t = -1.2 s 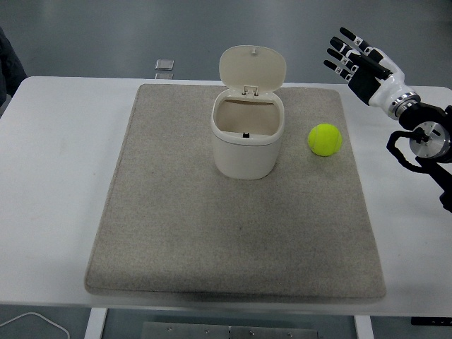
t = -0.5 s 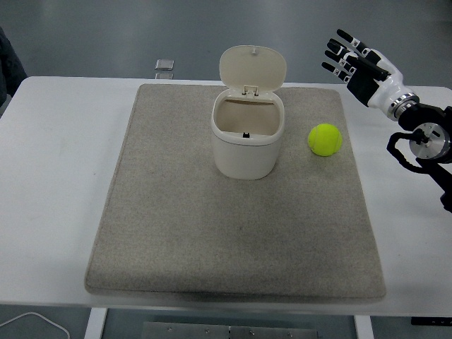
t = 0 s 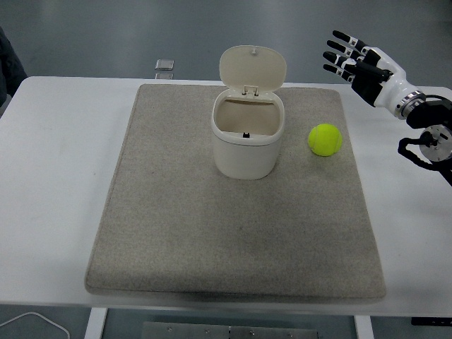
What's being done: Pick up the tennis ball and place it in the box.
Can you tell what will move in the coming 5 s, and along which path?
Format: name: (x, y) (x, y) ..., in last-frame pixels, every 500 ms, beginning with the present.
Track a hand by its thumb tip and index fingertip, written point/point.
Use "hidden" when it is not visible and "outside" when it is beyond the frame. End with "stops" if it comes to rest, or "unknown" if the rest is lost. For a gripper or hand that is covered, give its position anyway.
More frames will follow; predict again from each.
yellow tennis ball: (325, 140) (325, 140) (325, 140) (325, 140) (325, 140) (325, 140) (325, 140) (325, 127) (325, 116) (298, 108) (269, 100)
black and white robot hand: (345, 67)/(334, 32) (329, 66)/(333, 34) (319, 89)/(319, 52) (322, 123)/(313, 82) (331, 148)/(318, 108) (326, 153)/(314, 113) (323, 156)/(310, 123) (322, 142)/(310, 114) (325, 132)/(308, 103) (298, 123)/(279, 94) (269, 116)/(250, 85)

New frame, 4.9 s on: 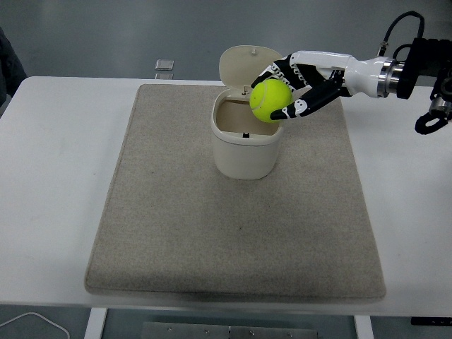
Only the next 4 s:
yellow tennis ball: (271, 101) (262, 97) (259, 100) (261, 137) stops
black and white robot hand: (271, 117)/(252, 86) (260, 112)/(243, 81) (259, 115)/(239, 79) (269, 118)/(246, 80) (309, 122)/(284, 85) (357, 106)/(345, 75) (373, 76)/(367, 51) (376, 60)/(357, 33) (373, 52)/(359, 27)

